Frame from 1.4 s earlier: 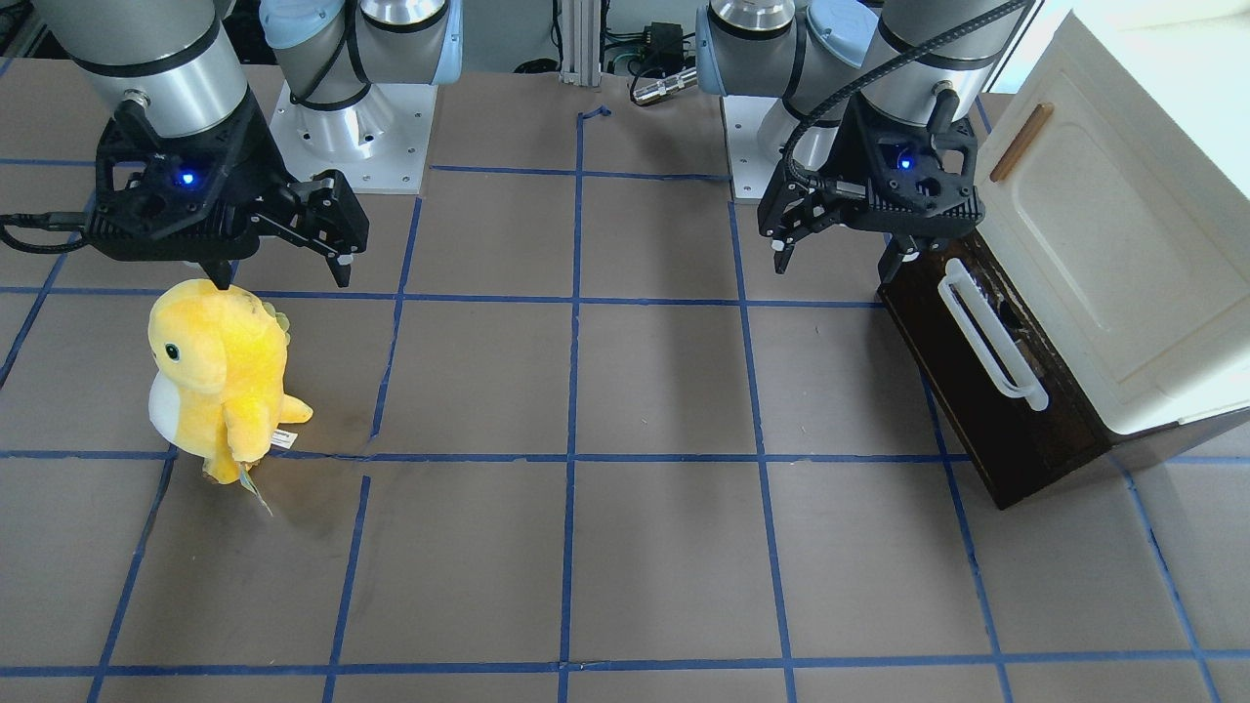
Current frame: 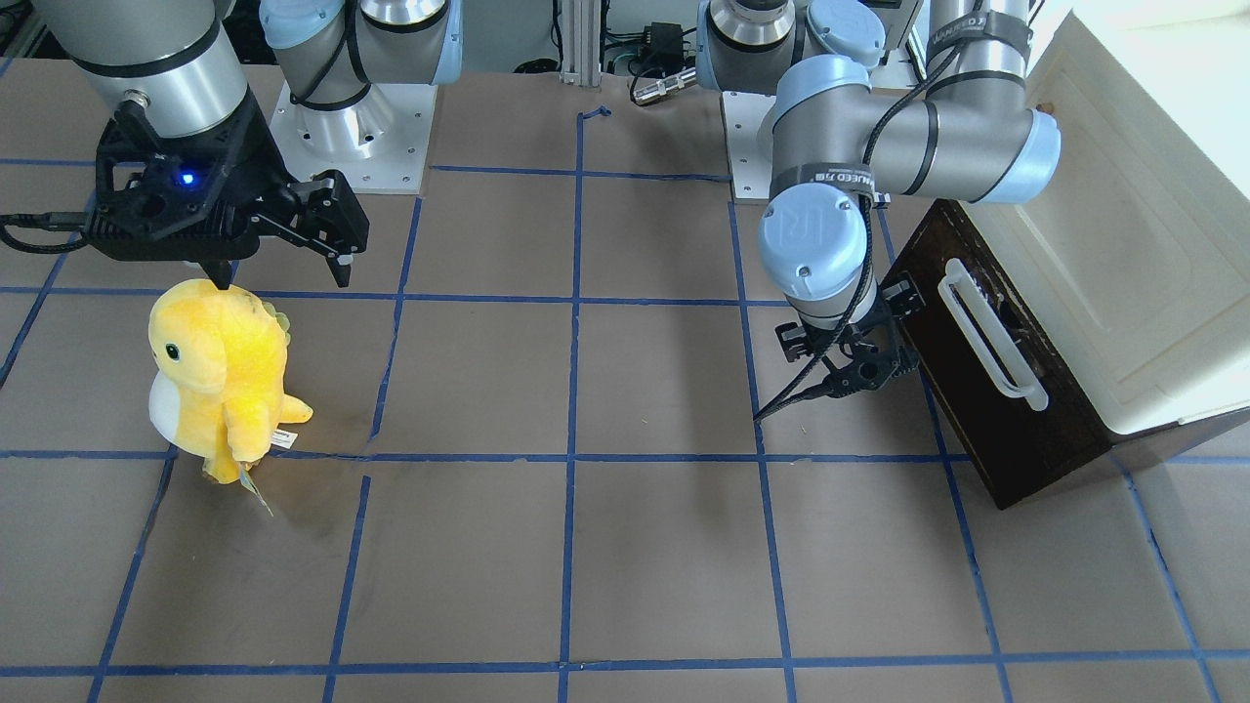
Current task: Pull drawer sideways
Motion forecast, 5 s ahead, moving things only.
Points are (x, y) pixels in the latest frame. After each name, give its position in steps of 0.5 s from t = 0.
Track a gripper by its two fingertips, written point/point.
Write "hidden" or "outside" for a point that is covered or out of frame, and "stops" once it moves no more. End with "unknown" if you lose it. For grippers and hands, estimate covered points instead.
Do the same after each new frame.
robot's left gripper: (893, 318)/(824, 348) (939, 317)/(876, 348) (974, 322)/(918, 347) (986, 327)/(933, 350) (988, 327)/(937, 354) (996, 328)/(948, 355) (993, 331)/(961, 349) (987, 332)/(975, 338) stops

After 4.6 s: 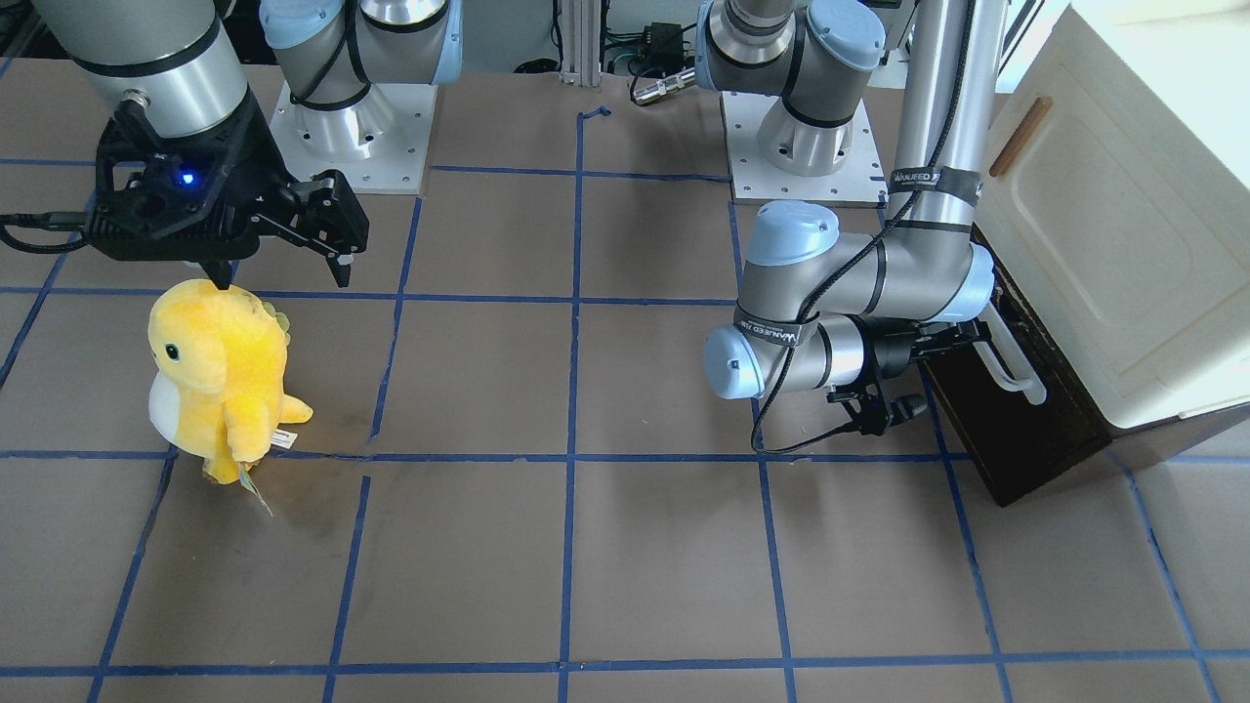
robot's left gripper: (987, 326)/(975, 331) (984, 326)/(972, 332) (982, 327)/(970, 332) (980, 327)/(968, 333) (976, 328)/(964, 333) (968, 330)/(957, 336) (967, 331)/(955, 336) stops

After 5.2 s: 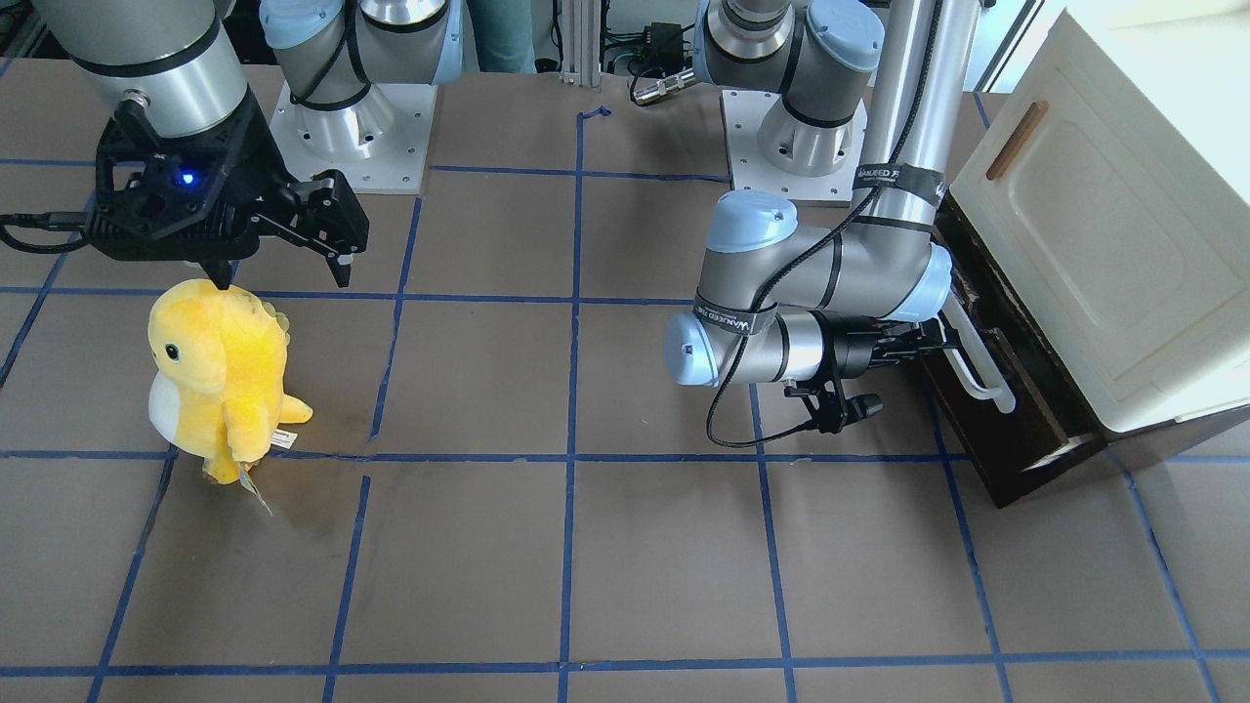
dark wooden drawer with white handle: (1016, 348) (1015, 348) (1014, 349) (1013, 350) (1012, 350) (1010, 350) (1000, 350) (993, 350) (988, 350) stops
robot's left gripper: (958, 334)/(946, 340) (957, 337)/(946, 343) (956, 337)/(945, 342) (956, 339)/(944, 344) (956, 344)/(945, 349) (949, 343)/(937, 348) (936, 342)/(924, 348) (926, 344)/(915, 349) (919, 345)/(908, 351) (912, 346)/(902, 352) (907, 347)/(897, 352)

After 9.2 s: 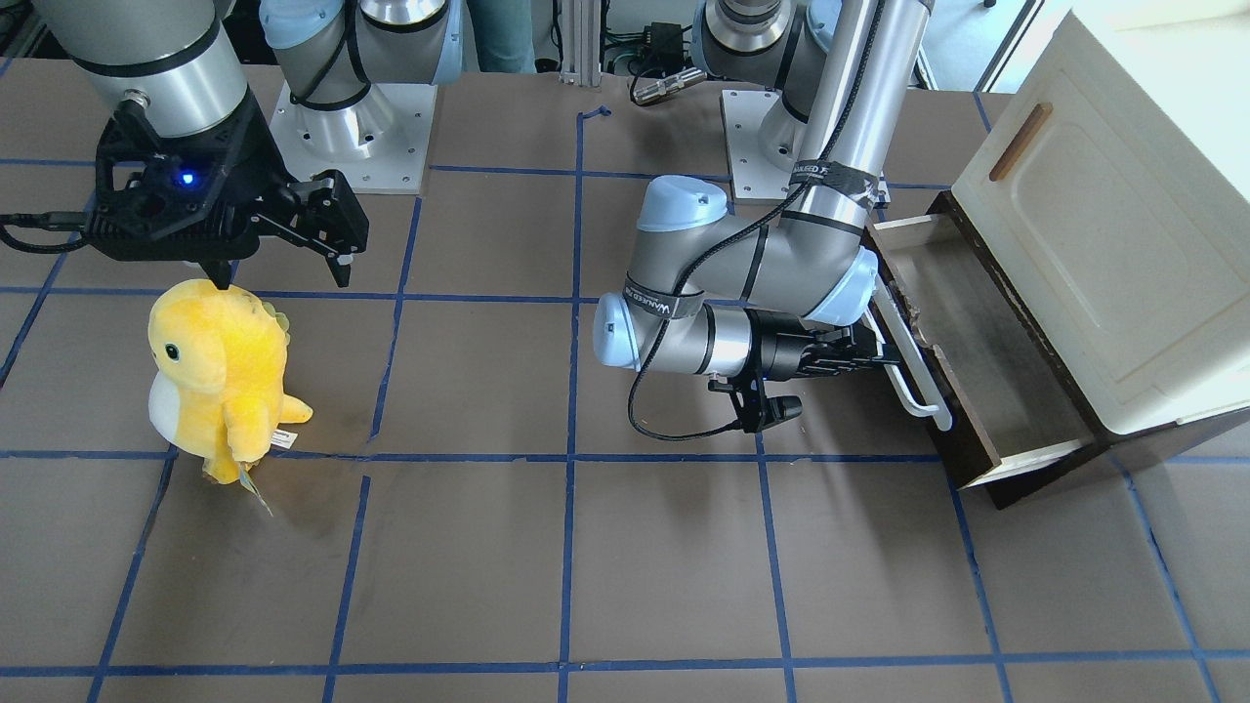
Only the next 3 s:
robot's left gripper: (899, 352)/(888, 357) (892, 352)/(882, 357) (899, 344)/(878, 355) (903, 313)/(850, 343) (865, 275)/(788, 303) (857, 229)/(768, 248) (895, 236)/(802, 241)

